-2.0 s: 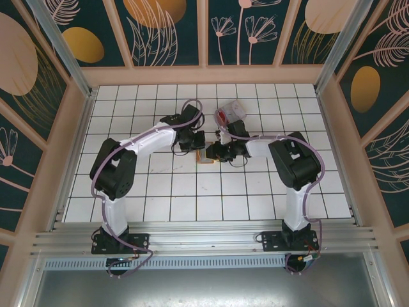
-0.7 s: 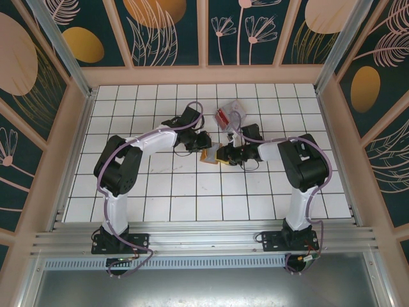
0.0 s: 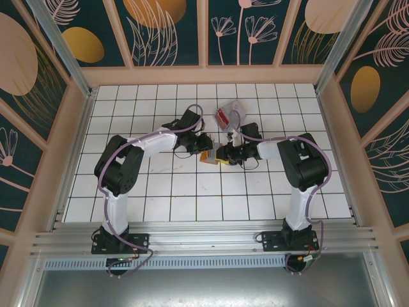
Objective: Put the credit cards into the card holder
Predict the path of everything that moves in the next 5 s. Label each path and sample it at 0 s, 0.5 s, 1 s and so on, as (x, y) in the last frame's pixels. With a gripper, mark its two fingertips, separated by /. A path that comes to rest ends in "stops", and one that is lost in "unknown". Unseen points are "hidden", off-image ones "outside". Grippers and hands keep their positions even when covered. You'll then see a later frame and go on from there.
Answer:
orange card holder: (210, 152) (209, 152) (203, 151) (199, 152) stops
robot's left gripper: (208, 149)/(211, 148) (208, 149)/(209, 149) (192, 150)/(193, 150) (183, 157)/(186, 156) (184, 153)/(188, 151) (168, 155)/(179, 151) (169, 130)/(180, 126) (195, 118)/(204, 114) (208, 114)/(217, 110) (212, 120)/(221, 116) (212, 121)/(221, 118)
robot's right gripper: (215, 158)/(218, 160) (215, 158)/(218, 160) (219, 156)/(223, 158) (224, 146)/(228, 148) (197, 145)/(201, 145) (198, 154)/(202, 156) (199, 147)/(203, 149) (235, 107)/(245, 110) (237, 108)/(249, 109) stops

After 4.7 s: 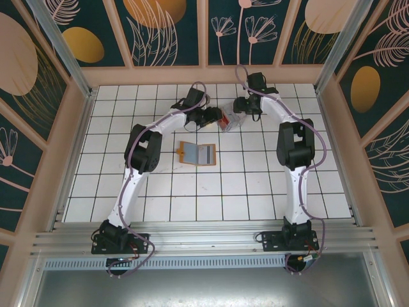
white floral credit card: (234, 111) (235, 110) (236, 110) (236, 110) (239, 106) (229, 119) (207, 158) (205, 156) (202, 153) (200, 152) (194, 152)
robot's left gripper: (212, 121)/(220, 117) (212, 121)/(220, 118) (212, 121)/(221, 117) (213, 121)/(220, 117) (212, 122)/(220, 118) (198, 118)/(207, 114) (174, 156)/(180, 154) (175, 159)/(179, 158) stops
robot's right gripper: (238, 109)/(250, 109) (239, 108)/(251, 108) (241, 106)/(249, 106) (243, 105)/(244, 105) (244, 100)/(244, 100) (232, 119)/(232, 119) (211, 156)/(211, 156) (208, 154)/(208, 154) (206, 151)/(206, 152) (203, 149)/(203, 149) (196, 151)/(196, 151)

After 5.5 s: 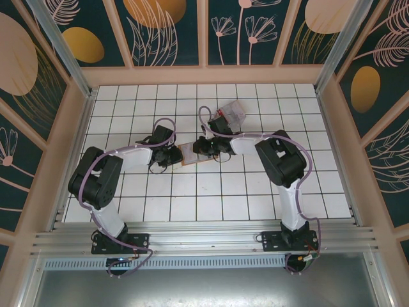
white floral credit card: (190, 153) (190, 153) (190, 153) (194, 155) (207, 154) stops
robot's left gripper: (176, 160)/(180, 158) (170, 136)/(178, 133) (180, 136)/(186, 134) (177, 154)/(181, 152) (201, 169)/(205, 167) (211, 161)/(217, 159) (200, 125)/(207, 122) (210, 117)/(217, 115) (213, 123)/(220, 120) stops
robot's right gripper: (194, 150)/(195, 151) (205, 146)/(209, 147) (215, 166)/(219, 167) (208, 149)/(211, 150) (199, 142)/(203, 142) (213, 126)/(219, 127) (232, 102)/(242, 103) (236, 106)/(248, 106) (237, 109)/(248, 108) (239, 110)/(251, 109) (242, 106)/(252, 106)

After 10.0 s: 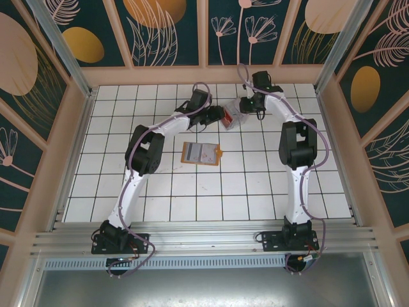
clear plastic card box: (233, 114) (222, 116) (217, 119) stops
white floral credit card: (236, 109) (226, 111) (221, 114) (221, 114) (222, 113) (222, 112) (223, 112) (224, 109) (224, 111) (215, 141) (210, 147)
robot's left gripper: (215, 117)/(222, 114) (202, 128)/(210, 125) (200, 122)/(207, 119) (200, 124)/(207, 121) (201, 124)/(207, 120) (201, 124)/(207, 121) (201, 124)/(207, 120) (201, 124)/(208, 121) (200, 125)/(207, 121) (180, 130)/(188, 126) (177, 154)/(183, 151)
robot's right gripper: (242, 109)/(247, 109) (229, 113)/(232, 112) (223, 118)/(231, 116) (225, 115)/(234, 113) (227, 112)/(235, 110) (227, 112)/(233, 110) (227, 109)/(234, 108) (229, 107)/(229, 107) (231, 103)/(232, 103) (217, 152)/(218, 152) (211, 155)/(212, 155)

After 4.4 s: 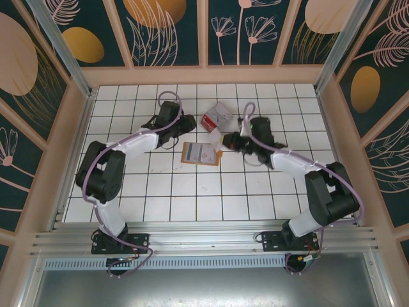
orange card holder: (201, 153) (201, 153) (201, 153) (204, 150) (204, 150) (204, 150) (207, 151) (209, 152) stops
white floral credit card: (208, 153) (208, 153) (208, 153) (212, 147) (212, 147) (212, 147) (214, 147) (216, 147) stops
white floral credit card: (216, 139) (211, 146) (206, 152) (201, 151) (201, 152) (199, 152) (201, 154) (202, 156) stops
robot's left gripper: (184, 126)/(192, 122) (176, 152)/(183, 150) (178, 155)/(183, 153) (188, 159)/(191, 158) (187, 159)/(191, 158) (187, 159)/(191, 158) (187, 159)/(191, 158) (187, 159)/(191, 158) (185, 154)/(190, 152) (203, 148)/(207, 147) (204, 152)/(208, 151)
robot's right gripper: (222, 140)/(222, 140) (212, 155)/(212, 155) (210, 152)/(210, 152) (206, 151)/(206, 151) (207, 151)/(207, 151) (205, 152)/(205, 152) (202, 154)/(203, 154) (199, 156)/(204, 157) (217, 141)/(225, 143) (218, 146)/(225, 147) (219, 146)/(227, 147)

